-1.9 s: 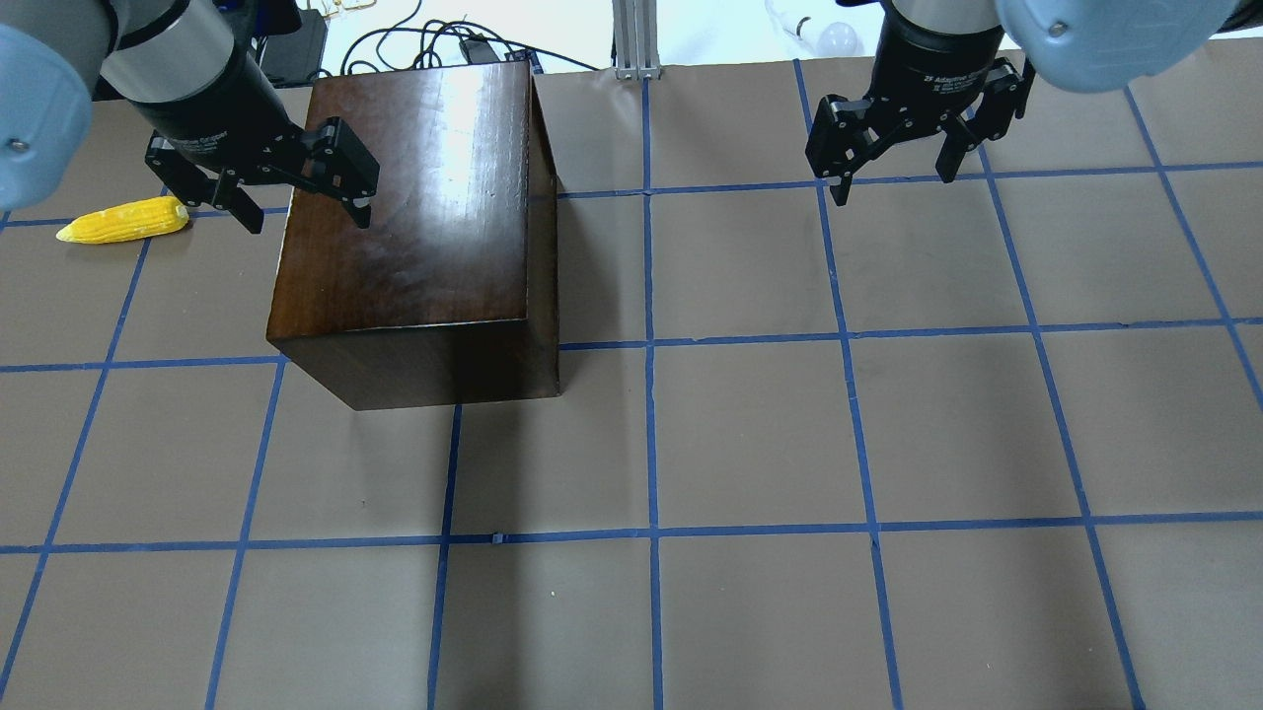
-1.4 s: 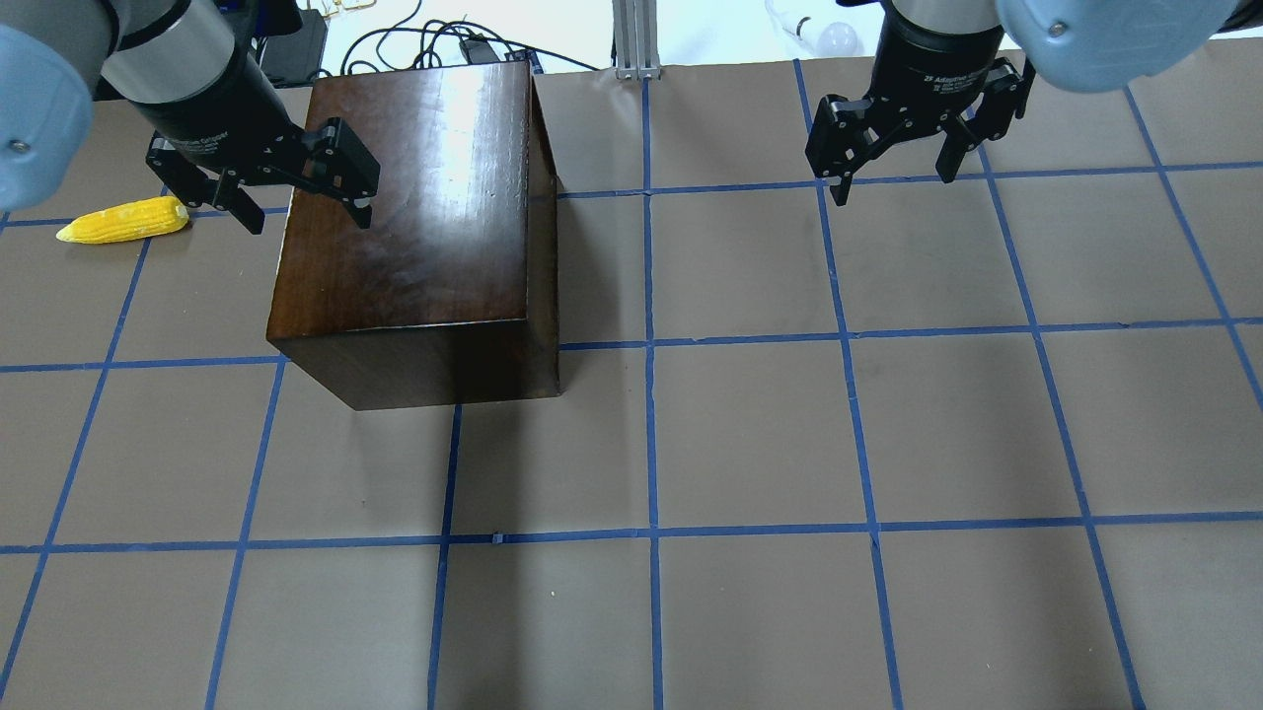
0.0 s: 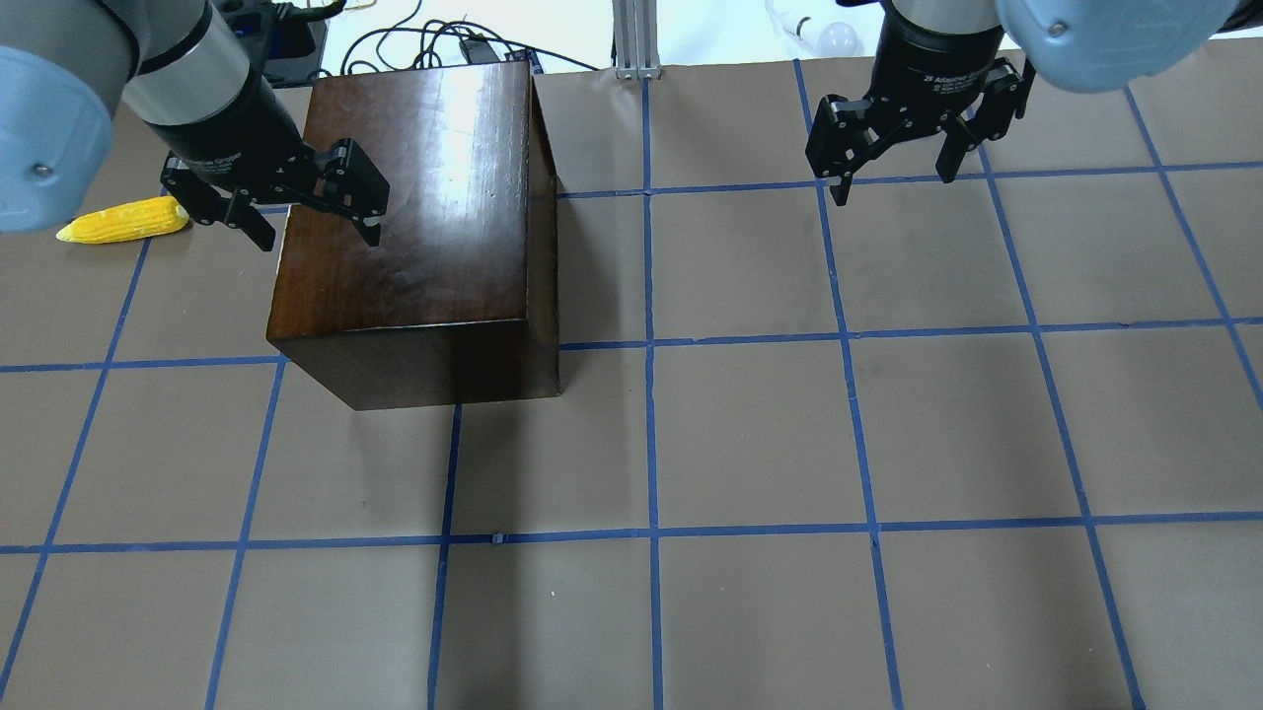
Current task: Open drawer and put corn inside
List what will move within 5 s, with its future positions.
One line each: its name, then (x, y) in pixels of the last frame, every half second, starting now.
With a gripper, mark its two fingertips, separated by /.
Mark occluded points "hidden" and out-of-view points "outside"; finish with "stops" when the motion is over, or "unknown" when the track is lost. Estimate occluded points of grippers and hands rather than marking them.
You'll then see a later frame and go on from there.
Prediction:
robot's left gripper: (277, 243)/(373, 238) (267, 230)/(364, 224) (257, 209)/(355, 202) (241, 197)/(336, 191) (210, 188)/(293, 174) (171, 211)/(239, 198) (199, 233)/(255, 220) (227, 243)/(277, 229) (240, 245)/(288, 229) (246, 248)/(293, 231) (256, 253)/(302, 235)

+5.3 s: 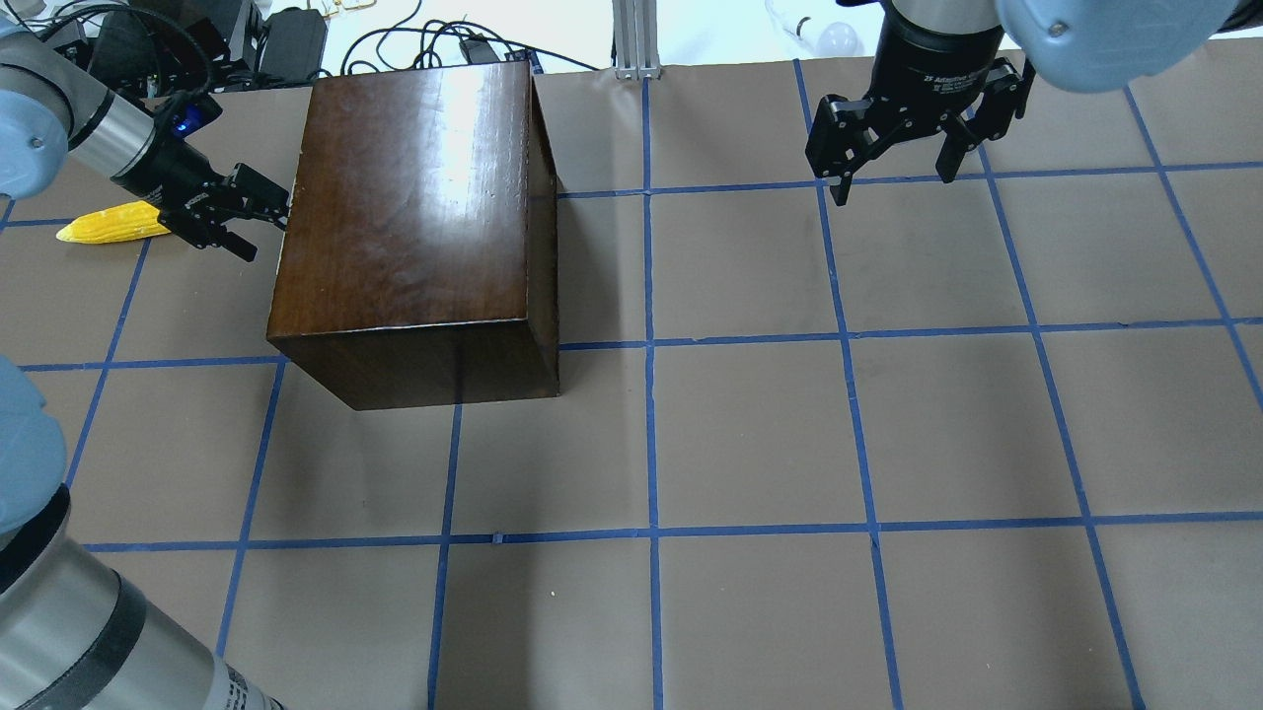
wooden drawer: hidden hidden hidden hidden (383, 223) (373, 225) (364, 228) (347, 231) (325, 234) (306, 237) (298, 239)
robot's left gripper: (258, 255)/(305, 235) (260, 257)/(307, 235) (261, 259)/(308, 238) (251, 261)/(300, 242) (240, 260)/(291, 243) (230, 261)/(281, 245) (210, 267)/(263, 250) (192, 270)/(244, 252) (176, 271)/(229, 253) (157, 274)/(210, 256) (145, 275)/(199, 257)

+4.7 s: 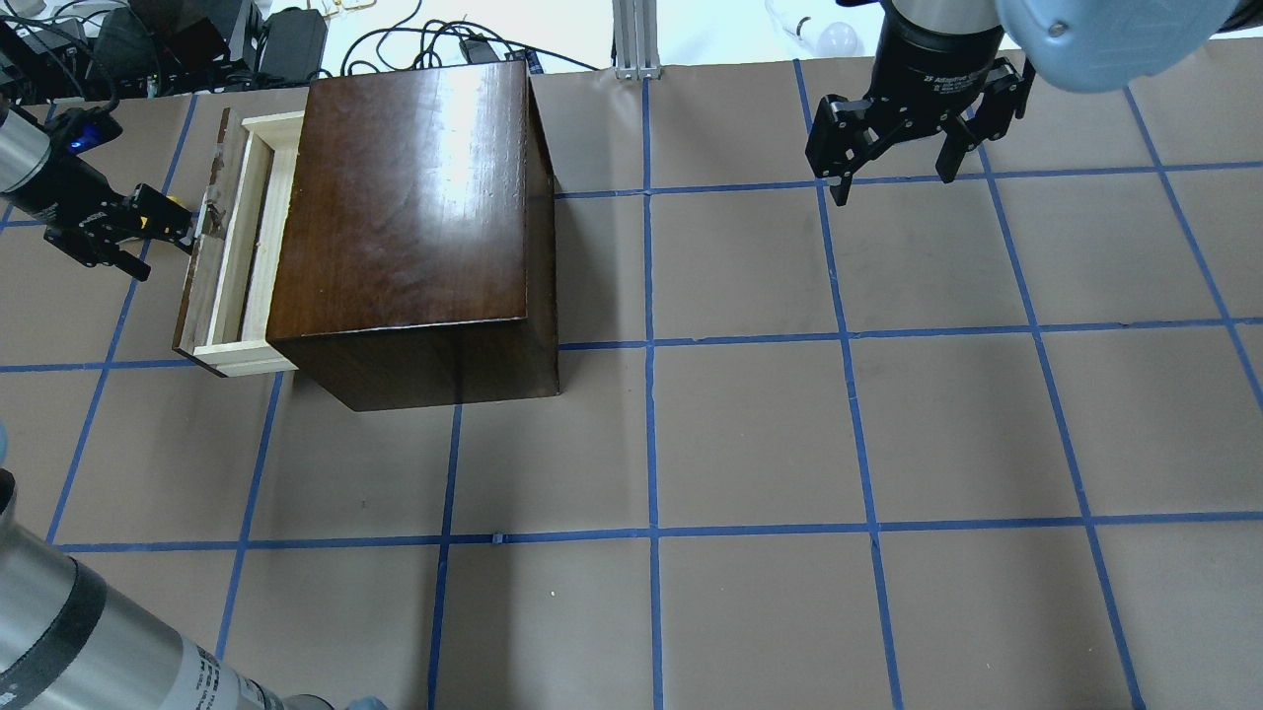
robot's left gripper: (152, 275)/(205, 256) (140, 275)/(193, 257) (112, 255)/(169, 238) (66, 231)/(127, 231) (48, 203)/(96, 229) (67, 194)/(89, 240) (106, 180)/(105, 234) (130, 192)/(117, 245) (147, 205)/(134, 257) (147, 210)/(136, 252) (134, 213)/(130, 229)

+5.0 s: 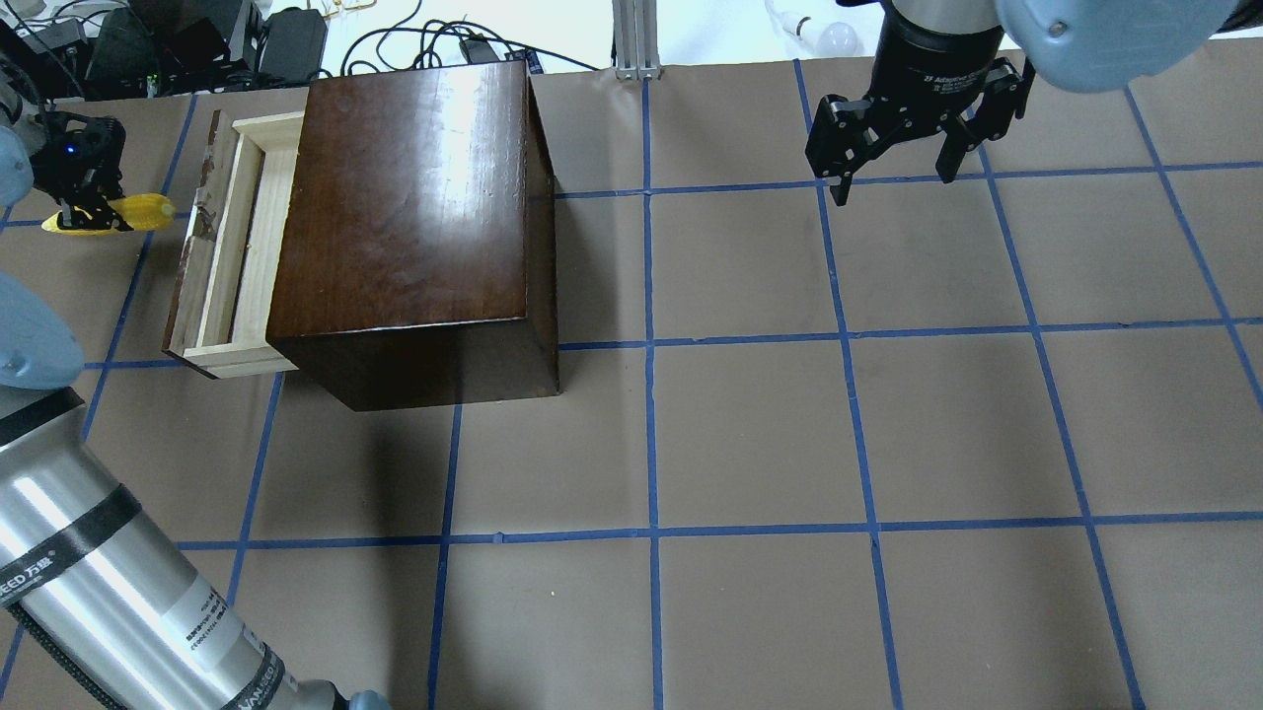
yellow corn cob: (113, 215) (84, 190) (66, 159) (82, 143) (189, 151) (219, 177) (230, 193) (272, 217) stops
robot's left gripper: (133, 213)/(130, 229) (103, 186)/(105, 201) (83, 145)/(94, 156) (121, 122)/(138, 126) (189, 136)/(209, 134) (220, 173)/(240, 170) (217, 184)/(249, 179) (187, 182)/(256, 169) (188, 149)/(264, 139) (233, 133)/(322, 127) (285, 192)/(380, 188)

